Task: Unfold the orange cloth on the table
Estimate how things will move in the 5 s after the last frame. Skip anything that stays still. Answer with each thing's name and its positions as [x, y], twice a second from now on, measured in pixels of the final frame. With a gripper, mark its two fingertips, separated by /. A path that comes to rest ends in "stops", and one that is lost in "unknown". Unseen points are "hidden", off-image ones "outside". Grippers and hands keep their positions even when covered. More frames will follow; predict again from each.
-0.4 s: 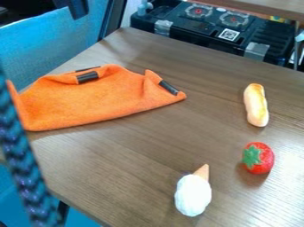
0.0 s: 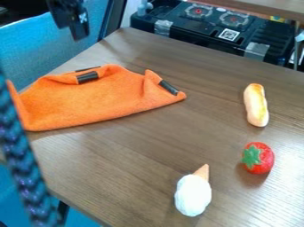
orange cloth: [90, 99] [90, 99] [90, 99] [90, 99] [90, 99] [90, 99] [92, 96] [95, 92] [97, 100] [97, 109] [105, 117]
black robot gripper: [82, 38]/[65, 27] [85, 57]/[68, 42] [88, 76]/[72, 58] [88, 83]/[75, 68] [87, 83]/[78, 74] [86, 83]/[81, 81] [88, 77]/[83, 76] [91, 72]/[86, 70] [87, 113]/[82, 111] [78, 154]/[73, 151] [70, 162]/[65, 160]

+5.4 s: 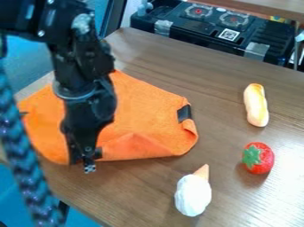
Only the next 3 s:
orange cloth: [105, 118] [104, 125] [104, 131] [104, 138] [105, 142] stops
black robot gripper: [78, 163]/[73, 162] [91, 179]/[86, 177] [100, 194]/[95, 190] [94, 198]/[91, 185] [96, 173]/[87, 153] [110, 131]/[87, 113] [130, 119]/[104, 108]

